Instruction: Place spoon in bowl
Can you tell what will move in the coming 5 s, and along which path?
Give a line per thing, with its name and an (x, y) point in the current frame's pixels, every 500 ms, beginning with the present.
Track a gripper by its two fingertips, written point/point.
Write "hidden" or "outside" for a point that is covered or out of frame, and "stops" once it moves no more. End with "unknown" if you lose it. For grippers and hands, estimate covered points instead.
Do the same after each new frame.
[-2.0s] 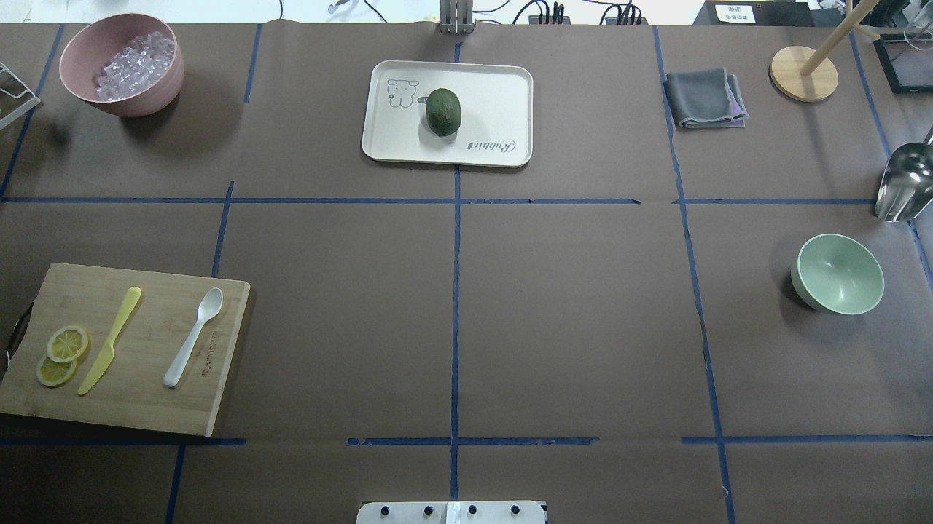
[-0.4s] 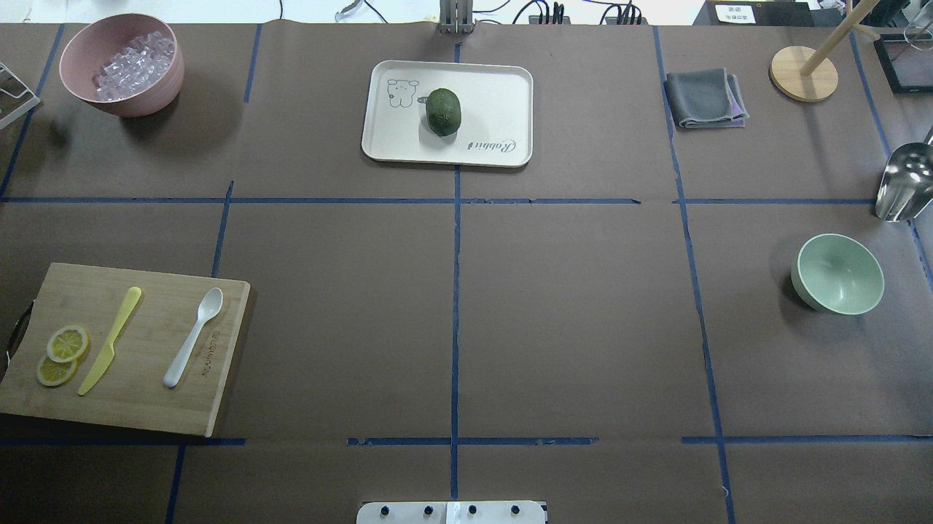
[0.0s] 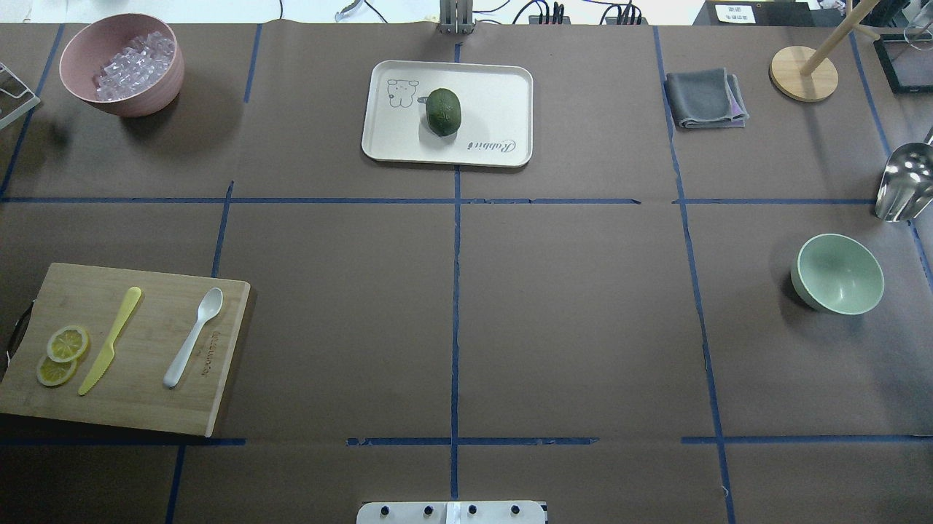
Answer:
light green bowl: (838, 274) (838, 274) (838, 273) (825, 270) (774, 262) (656, 254) (528, 267) (461, 276) (455, 282) stops
robot's left gripper: outside outside outside outside outside outside outside outside outside outside (24, 263)/(72, 281)
robot's right gripper: outside (876, 263)/(923, 256) (847, 268)/(889, 264) (850, 274)/(868, 273) (816, 262)/(818, 262) (673, 261)/(675, 261) (539, 280)/(541, 281) (496, 289)/(498, 289) (491, 293)/(494, 294) (487, 277)/(516, 286) (601, 227)/(655, 249)

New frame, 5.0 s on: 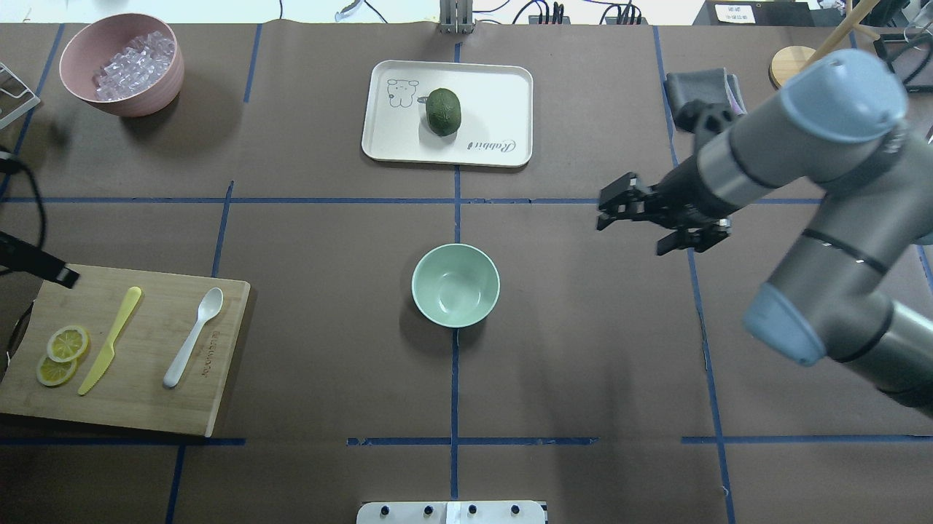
white plastic spoon: (194, 336) (194, 336) (194, 336) (194, 336) (193, 336) (197, 337) (259, 327) (345, 311) (422, 299) (443, 304) (459, 307)
robot's left gripper: (29, 265)/(76, 283) (146, 303)/(194, 325) (164, 320)/(207, 341) (174, 327)/(213, 347) (189, 331)/(212, 343) (198, 335)/(206, 338) (207, 331)/(214, 335) (314, 310)/(322, 313) (428, 297)/(438, 298) (458, 307)/(469, 309) (441, 293)/(483, 298)
robot's right gripper: (606, 226)/(660, 248) (746, 222)/(800, 233) (771, 227)/(826, 235) (773, 228)/(828, 236) (774, 228)/(829, 236) (775, 228)/(830, 237) (776, 229)/(831, 237) (786, 230)/(841, 239) (796, 230)/(852, 240) stops

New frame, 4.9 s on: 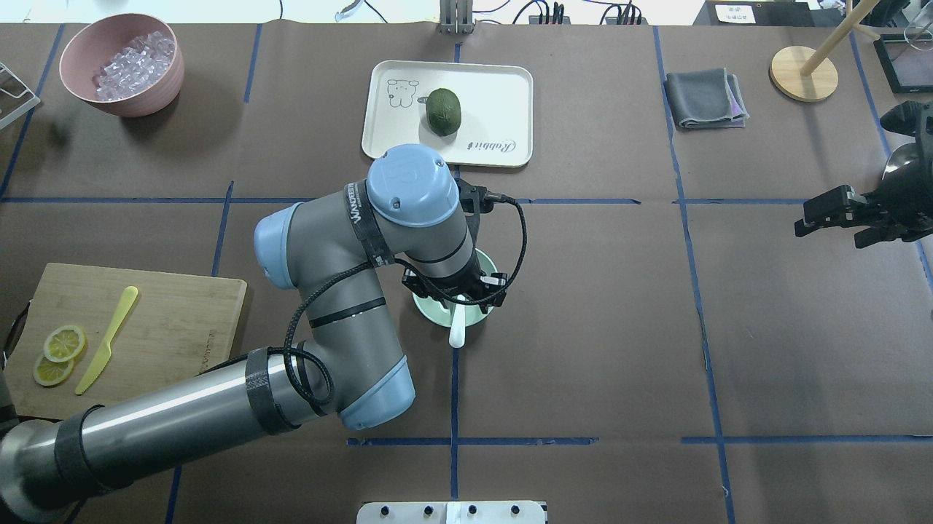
robot's left gripper: (450, 301)/(482, 305) (374, 268)/(424, 272) (196, 250)/(241, 264) outside/(2, 244) outside outside outside outside outside outside outside
robot's right gripper: (798, 231)/(854, 241) (811, 231)/(867, 240) (881, 230)/outside outside outside outside outside outside outside outside outside

